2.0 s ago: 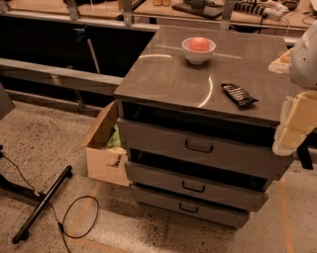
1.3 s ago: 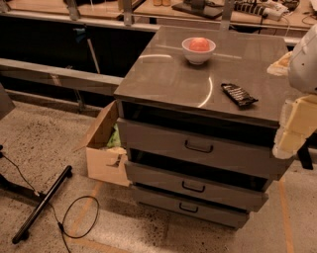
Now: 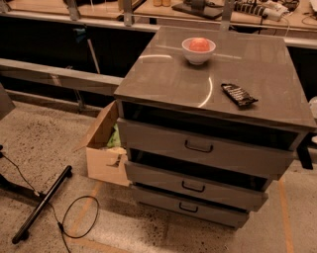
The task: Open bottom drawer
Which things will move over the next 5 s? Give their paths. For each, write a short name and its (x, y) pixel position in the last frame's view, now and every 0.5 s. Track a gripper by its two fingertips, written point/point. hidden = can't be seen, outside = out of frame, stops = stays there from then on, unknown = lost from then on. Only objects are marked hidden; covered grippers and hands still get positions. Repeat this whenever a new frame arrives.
robot gripper: outside (294, 160)/(306, 243) (290, 169)/(301, 248) (280, 188)/(289, 251) (264, 213)/(272, 251) (250, 232)/(256, 251) (240, 242)/(243, 251) (231, 239)/(233, 251) (225, 235)/(226, 251) (221, 230)/(220, 251) (216, 225)/(215, 251)

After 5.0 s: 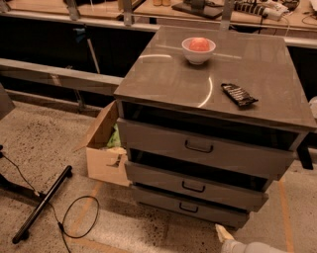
grey drawer with black handle: (190, 206) (190, 206) (190, 206) (190, 206) (190, 206) (190, 206) (190, 206) (189, 206) (189, 209) (187, 215) (186, 218)
robot gripper: (216, 225)/(215, 251) (213, 216)/(211, 251) (211, 211)/(208, 251) (212, 204)/(209, 248) (212, 202)/(209, 244) (212, 202)/(208, 240) (211, 202)/(207, 234) (210, 204)/(207, 225) (211, 209)/(209, 218) (212, 223)/(210, 232) (212, 229)/(211, 236)

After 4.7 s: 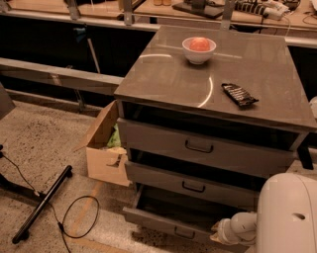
grey drawer with black handle: (186, 217) (186, 218) (186, 218) (186, 218) (186, 218) (186, 218) (186, 218) (185, 219) (185, 221) (184, 224) (182, 227)
robot gripper: (212, 228)/(211, 237) (212, 229)/(211, 235) (212, 229)/(212, 233) (210, 222)/(210, 226) (210, 216)/(209, 220) (210, 218)/(209, 221) (212, 222)/(211, 226) (213, 227)/(212, 231) (213, 231)/(212, 234) (213, 239)/(212, 243) (213, 249)/(212, 251)

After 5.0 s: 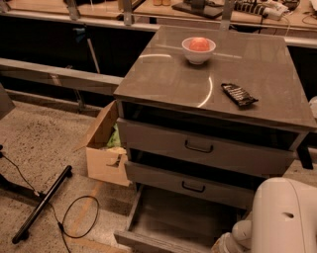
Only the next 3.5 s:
robot gripper: (213, 249)/(212, 251) (213, 251)/(212, 251) (214, 251)/(213, 251) (217, 251)/(216, 251) outside outside outside (246, 228)/(245, 233)

